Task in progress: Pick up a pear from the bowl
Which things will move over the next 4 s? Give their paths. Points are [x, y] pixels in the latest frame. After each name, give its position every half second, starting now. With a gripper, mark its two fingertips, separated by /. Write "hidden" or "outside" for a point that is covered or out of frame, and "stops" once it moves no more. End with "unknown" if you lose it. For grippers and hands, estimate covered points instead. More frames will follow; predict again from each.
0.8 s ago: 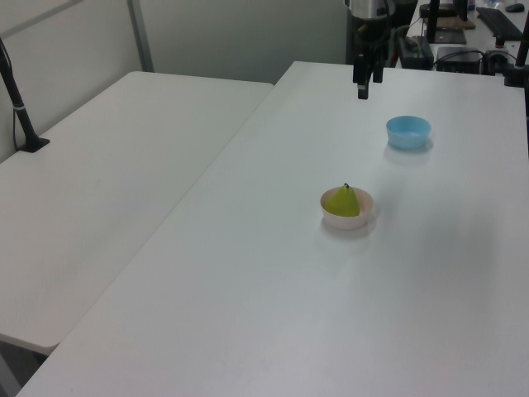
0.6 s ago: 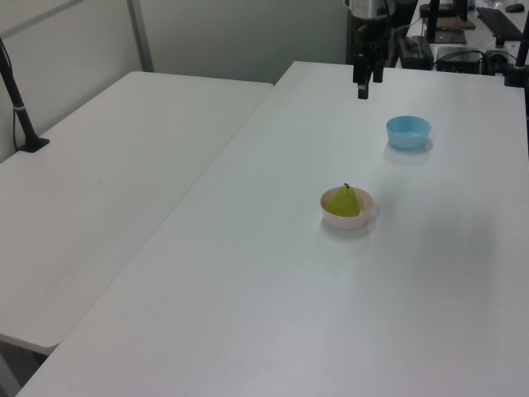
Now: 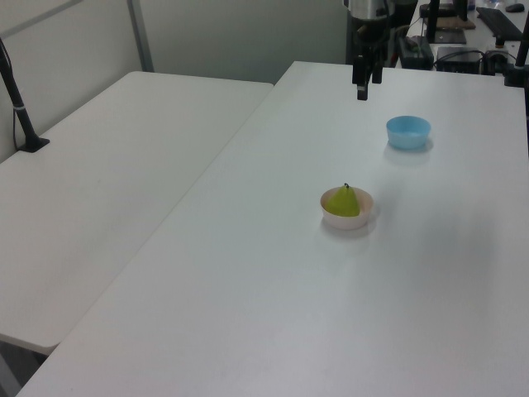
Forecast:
green pear: [343, 204] [343, 204] [343, 204] [343, 204] [342, 204] [339, 191] [346, 154] [360, 127] [351, 156]
gripper: [376, 84]/[363, 100] [363, 108]/[355, 126] [348, 148]/[342, 169] [344, 178]/[340, 201] [348, 195]/[346, 214] [344, 191]/[343, 208] [352, 148]/[349, 162] [369, 121]/[363, 133] [359, 152]/[353, 165]

